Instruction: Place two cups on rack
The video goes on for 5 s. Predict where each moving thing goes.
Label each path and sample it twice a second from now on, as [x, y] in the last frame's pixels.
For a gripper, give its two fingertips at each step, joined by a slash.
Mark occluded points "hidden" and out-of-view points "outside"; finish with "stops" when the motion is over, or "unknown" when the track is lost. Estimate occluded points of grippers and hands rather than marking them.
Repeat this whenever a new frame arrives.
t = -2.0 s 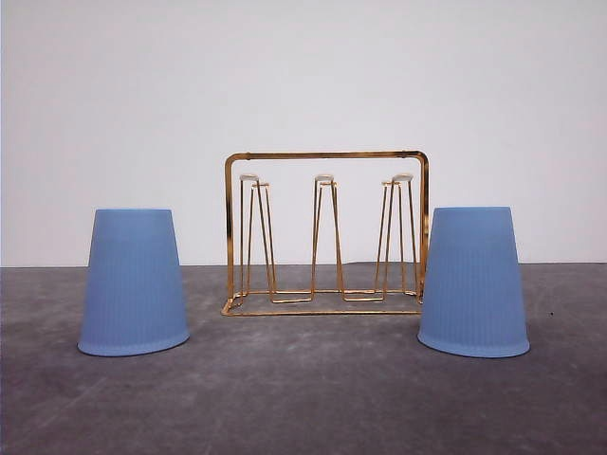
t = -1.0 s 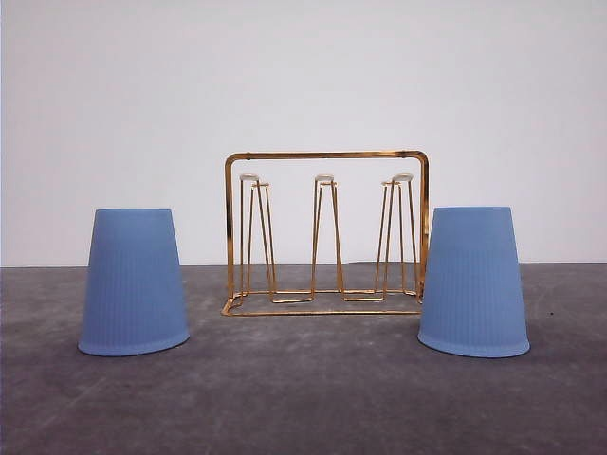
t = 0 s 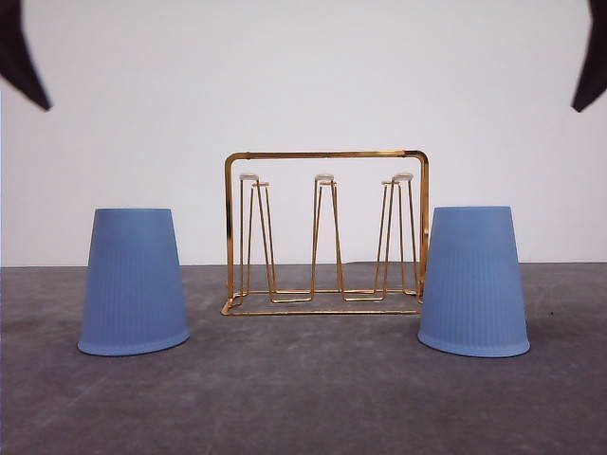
blue ribbed cup: [134, 282] [134, 282] [153, 233] [186, 151] [218, 68] [227, 120] [236, 172] [246, 224] stops
blue ribbed cup: [473, 282] [473, 282] [473, 282] [473, 282] [473, 282] [473, 282] [473, 282] [473, 282] [478, 277] [466, 188] [433, 123]
robot's left gripper: [2, 127]/[59, 103] [112, 162]/[163, 140] [135, 261]/[177, 253] [173, 194]/[202, 186] [224, 60]/[250, 47] [247, 199]/[284, 191] [250, 187]/[289, 176] [225, 98]/[262, 82] [109, 58]/[149, 45] [30, 144]/[79, 133] [28, 164]/[78, 153]
robot's right gripper: [568, 105]/outside [523, 115]/[591, 138] [513, 126]/[580, 149] [513, 126]/[580, 149] [513, 126]/[580, 149] [513, 126]/[580, 149] [492, 116]/[555, 144] [418, 186]/[477, 206] [428, 258]/[462, 267] [423, 119]/[454, 132] [388, 85]/[417, 96]

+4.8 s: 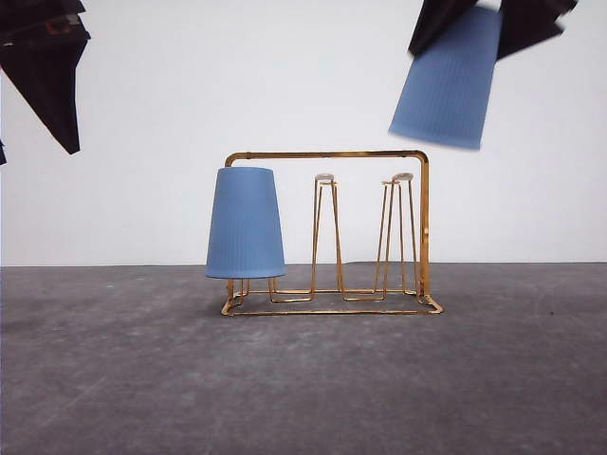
blue ribbed cup: [449, 78] [410, 191] [404, 222] stops
robot's left gripper: [20, 165]/[70, 155] [29, 163]/[78, 153] [30, 161]/[79, 151] outside/[38, 148] outside/[20, 147] outside outside outside outside outside outside
robot's right gripper: [418, 56]/[449, 70] [381, 117]/[410, 126] [360, 202]/[410, 210] [413, 105]/[469, 117] [575, 71]/outside outside outside outside stops

